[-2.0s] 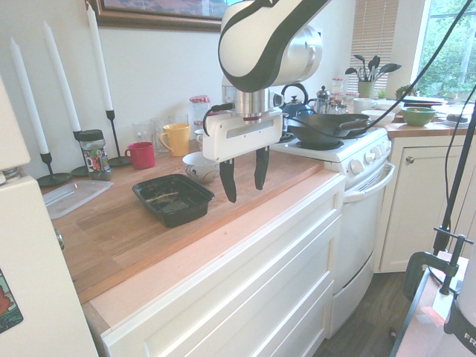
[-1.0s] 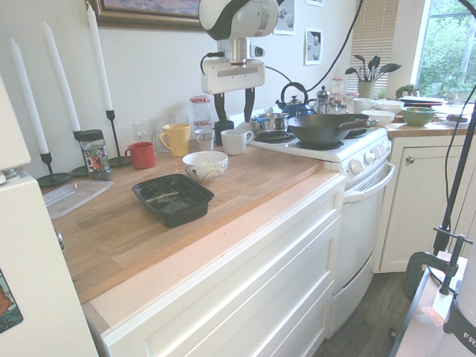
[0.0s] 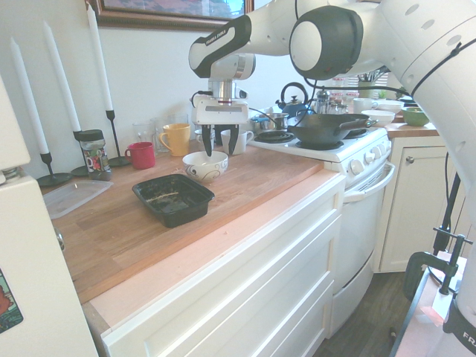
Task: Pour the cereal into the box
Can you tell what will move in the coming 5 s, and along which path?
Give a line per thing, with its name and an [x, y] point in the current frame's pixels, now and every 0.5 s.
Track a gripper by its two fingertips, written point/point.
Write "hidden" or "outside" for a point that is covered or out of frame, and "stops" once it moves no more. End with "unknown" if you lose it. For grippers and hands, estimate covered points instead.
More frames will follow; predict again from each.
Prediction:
white patterned bowl: [205, 167] [205, 167] [205, 167] [205, 167] [202, 165] [199, 149] [196, 131] [176, 132] [178, 142] [179, 152] [174, 158]
tan cereal pieces: hidden hidden hidden [206, 169] [204, 166] [201, 151] [198, 133] [177, 138] [179, 149] [180, 160] [175, 169]
gripper: [230, 149]/[210, 151] [229, 160]/[208, 161] [227, 165]/[211, 166] [223, 166]/[215, 166] [219, 163]/[216, 163] [217, 152]/[215, 152] [213, 123]/[211, 123] [196, 124]/[193, 125] [194, 139]/[192, 141] [194, 134]/[193, 136] [182, 131]/[181, 133]

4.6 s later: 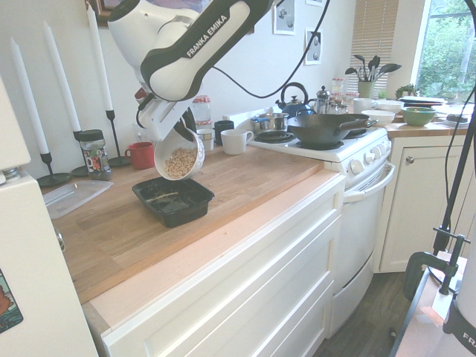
white patterned bowl: [179, 154] [172, 159] [173, 162] [172, 160] [168, 156] [166, 152] [168, 151] [169, 151] [164, 157] [156, 144] [168, 129]
tan cereal pieces: [181, 162] [174, 170] [173, 182] [173, 191] [172, 196] [172, 199] stops
gripper: [193, 133]/[191, 135] [181, 132]/[179, 135] [180, 135]/[179, 138] [173, 131]/[173, 134] [168, 124]/[167, 127] [162, 119]/[162, 122] [164, 120]/[164, 124] [164, 121]/[164, 124] [157, 124]/[157, 128] [158, 114]/[158, 118] [181, 106]/[179, 109]

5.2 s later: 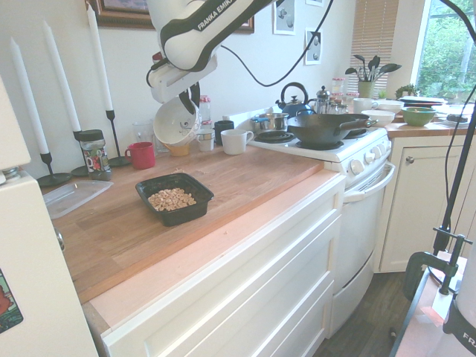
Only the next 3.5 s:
white patterned bowl: [177, 122] [202, 121] [212, 136] [214, 149] [219, 159] stops
gripper: [197, 107]/[194, 109] [223, 115]/[221, 115] [231, 135]/[228, 135] [232, 151]/[230, 150] [235, 159]/[233, 159] [235, 160]/[233, 159] [237, 150]/[227, 149] [236, 135]/[218, 139]

